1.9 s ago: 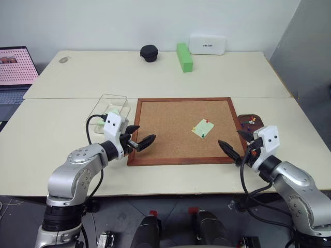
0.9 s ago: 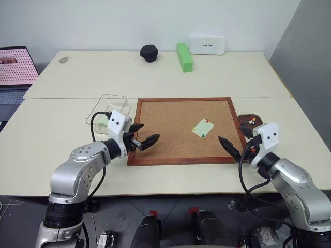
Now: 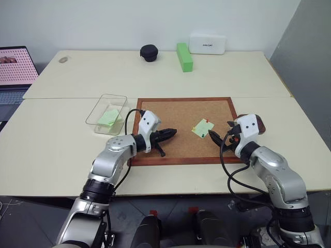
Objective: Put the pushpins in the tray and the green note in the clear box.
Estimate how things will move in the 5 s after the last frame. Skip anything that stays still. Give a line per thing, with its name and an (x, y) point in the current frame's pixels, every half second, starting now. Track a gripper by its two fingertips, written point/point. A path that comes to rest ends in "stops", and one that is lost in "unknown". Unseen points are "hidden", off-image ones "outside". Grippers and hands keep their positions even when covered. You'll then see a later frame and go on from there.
left gripper: (175, 130)/(177, 131) (181, 136)/(182, 137) stops
right gripper: (208, 130)/(227, 122) (202, 125)/(221, 118) (199, 122)/(214, 116) (202, 120)/(209, 117) (204, 118)/(206, 117) (207, 110)/(209, 109) (223, 111)/(224, 110) (243, 119)/(247, 117) (237, 123)/(248, 118) (212, 129)/(225, 120) (199, 135)/(211, 126)

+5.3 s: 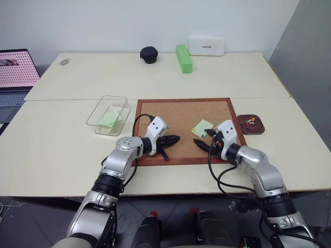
green pushpin: (203, 136) hidden hidden hidden hidden hidden (259, 124) stops
green paper note: (203, 129) (203, 129) (203, 129) (203, 129) (203, 129) (203, 129) (203, 129) (203, 129) hidden hidden (209, 119)
right gripper: (193, 139)/(204, 130) (198, 135)/(201, 132) (212, 129)/(213, 127) (228, 122)/(230, 121) (248, 119)/(250, 118) (251, 121)/(260, 118) (220, 123)/(234, 116) (189, 129)/(204, 119) (184, 130)/(193, 123) (187, 127)/(190, 124) (191, 121)/(192, 120)

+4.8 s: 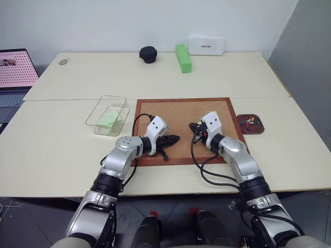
green paper note: (206, 121) (214, 115) (201, 129) (187, 143) (176, 154) (190, 135) (187, 124) (188, 122) (188, 122) (186, 123) (196, 132)
left gripper: (179, 136)/(180, 138) (180, 136)/(181, 137) (184, 133)/(185, 135) (189, 132)/(190, 134) (192, 132)/(193, 133) (186, 125)/(188, 127) (190, 121)/(191, 122) (187, 119)/(189, 121) (185, 120)/(187, 122) (184, 122)/(185, 124) (194, 131)/(195, 133)
right gripper: (189, 125)/(190, 123) (194, 115)/(195, 114) (189, 128)/(190, 126) (182, 139)/(182, 138) (176, 148)/(177, 147) (187, 122)/(189, 120) (188, 108)/(189, 106) (189, 106)/(190, 104) (188, 107)/(189, 105) (188, 107)/(190, 105) (222, 107)/(223, 106)

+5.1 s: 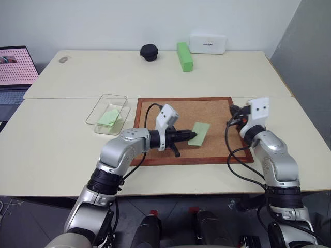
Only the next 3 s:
green paper note: (199, 134) (206, 137) (206, 137) (203, 134) hidden hidden (107, 105)
left gripper: (197, 133)/(197, 135) (205, 135)/(206, 137) (204, 135)/(205, 137) (187, 126)/(188, 127) (119, 95)/(121, 95) (108, 97)/(112, 97) (98, 101)/(112, 99)
right gripper: (230, 107)/(232, 106) (252, 119)/(257, 117) (247, 121)/(262, 117) (222, 123)/(239, 114) (193, 120)/(210, 104) (191, 120)/(207, 104) (189, 119)/(205, 102)

